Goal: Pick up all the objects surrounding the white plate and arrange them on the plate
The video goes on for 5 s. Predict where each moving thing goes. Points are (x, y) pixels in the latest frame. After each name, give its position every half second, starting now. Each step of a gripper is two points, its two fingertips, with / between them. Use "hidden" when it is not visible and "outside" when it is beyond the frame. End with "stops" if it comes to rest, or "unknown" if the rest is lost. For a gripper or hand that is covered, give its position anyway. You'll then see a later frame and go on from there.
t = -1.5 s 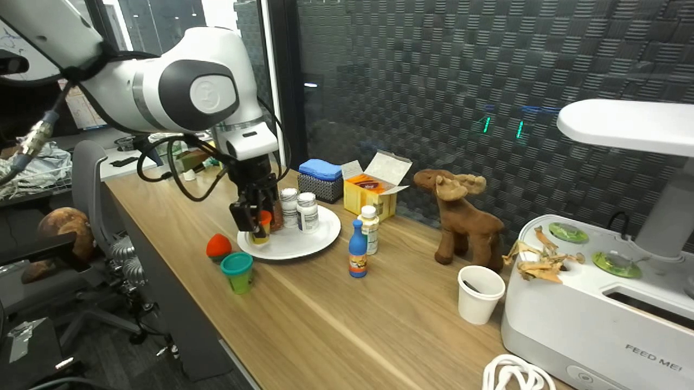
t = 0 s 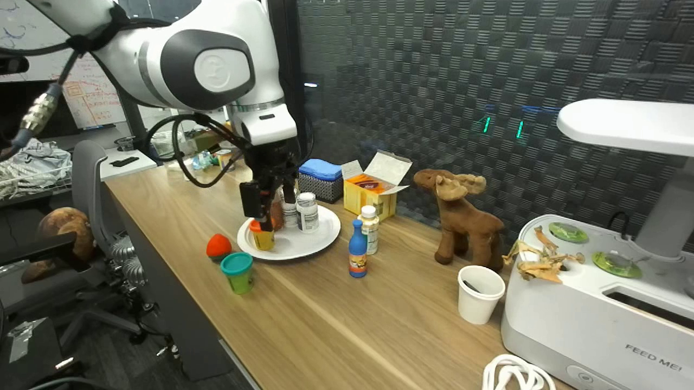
green tub with teal lid: (239, 272) (239, 272) (239, 272) (239, 272) (240, 272) (240, 271) (246, 266) (272, 245) (298, 224) (302, 224) (308, 216)
gripper: (268, 230)/(289, 204) (265, 248)/(274, 222) (241, 286)/(244, 254) (226, 282)/(234, 247) (225, 283)/(232, 248) (230, 276)/(235, 245) (238, 275)/(241, 255) (272, 246)/(274, 229) (290, 230)/(292, 215) (295, 230)/(298, 216) (303, 217)/(306, 204)

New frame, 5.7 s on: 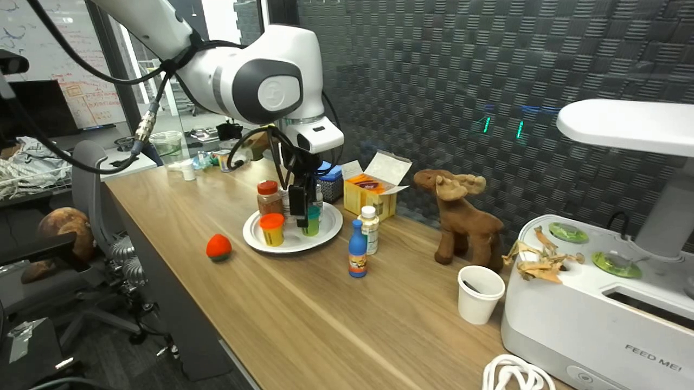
supplement bottle with green label: (368, 231) (368, 231) (368, 231) (368, 231) (368, 231) (368, 231) (369, 228) (375, 224) (362, 212) (325, 203) (280, 196)
gripper: (303, 226)/(311, 203) (315, 208)/(324, 184) (334, 199)/(343, 175) (353, 208)/(360, 187) (360, 211)/(367, 192) (365, 218)/(372, 199) (377, 217)/(380, 209) (384, 212)/(386, 206) (377, 199)/(379, 193) (331, 186)/(334, 181) (284, 180)/(288, 174)

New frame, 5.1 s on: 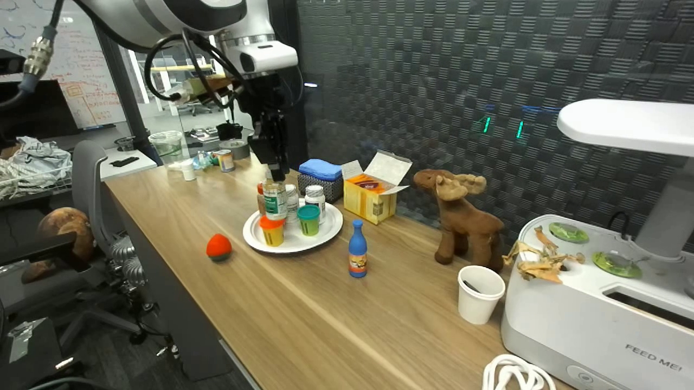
supplement bottle with green label: (274, 195) (272, 185) (275, 181) (277, 188) (281, 193) (285, 202) (286, 211) stops
gripper: (281, 180)/(284, 174) (277, 170)/(279, 164) (280, 168)/(282, 162) (281, 176)/(283, 170) (285, 183)/(287, 176) (288, 191)/(289, 184) (286, 200)/(289, 188) (289, 194)/(295, 171) (330, 186)/(337, 164) (353, 218)/(361, 199) (367, 232)/(376, 214)

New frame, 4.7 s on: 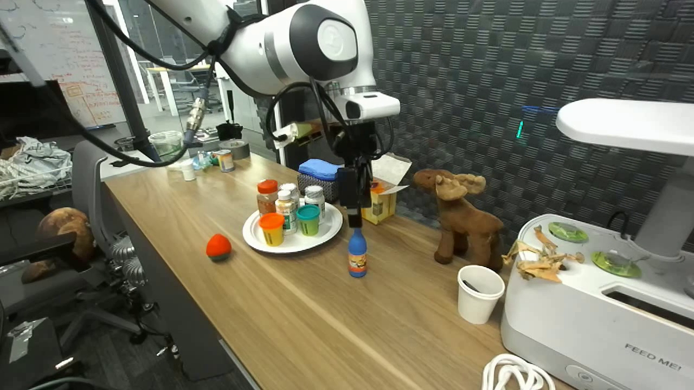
blue toy bottle: (358, 250) (358, 250) (358, 250) (358, 250) (358, 250) (358, 250) (359, 249) (354, 230) (331, 209) (299, 212) (282, 220)
gripper: (358, 227)/(366, 209) (371, 232)/(379, 216) (379, 238)/(384, 227) (375, 243)/(385, 223) (358, 245)/(371, 225) (358, 234)/(369, 217) (362, 234)/(366, 228) (365, 222)/(368, 218) (333, 186)/(335, 181) (298, 198)/(300, 193) (281, 205)/(283, 199)

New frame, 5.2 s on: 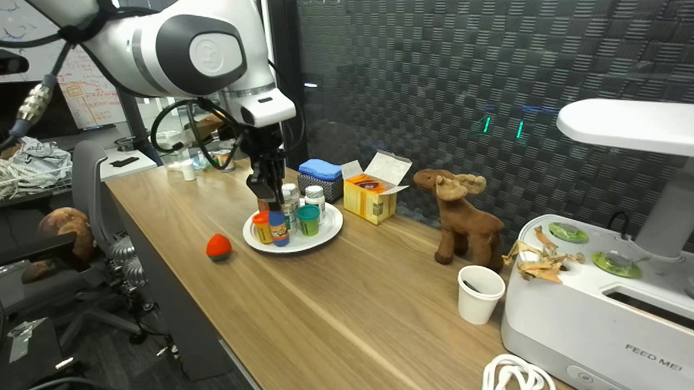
blue toy bottle: (278, 222) (276, 223) (294, 231) (306, 235) stops
gripper: (276, 209)/(279, 204) (275, 213)/(277, 207) (268, 217)/(274, 202) (265, 200)/(273, 176) (231, 227)/(238, 202) (190, 248)/(196, 219) (190, 253)/(192, 223) (213, 256)/(210, 226) (232, 262)/(225, 233) (217, 270)/(214, 242) (218, 255)/(218, 239)

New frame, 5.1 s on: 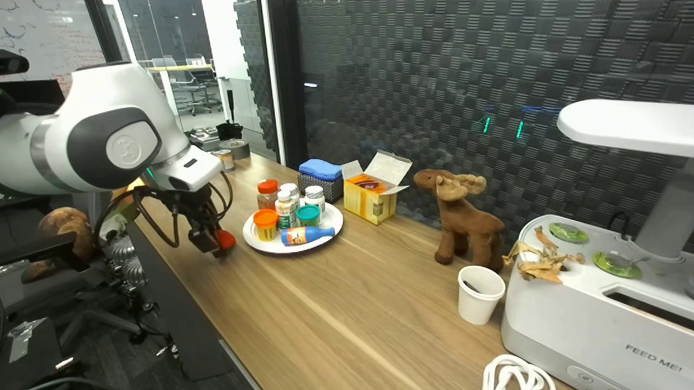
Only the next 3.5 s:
yellow tub with orange lid: (266, 225) (266, 225) (266, 225) (274, 225) (278, 224) stops
red toy strawberry: (222, 242) (230, 238) (239, 233) (257, 228) (265, 230) stops
gripper: (220, 253)/(219, 238) (231, 249)/(230, 234) (237, 246)/(235, 231) (256, 238)/(254, 223) (265, 245)/(262, 231) (262, 246)/(258, 225) (272, 238)/(269, 215) (294, 227)/(284, 216)

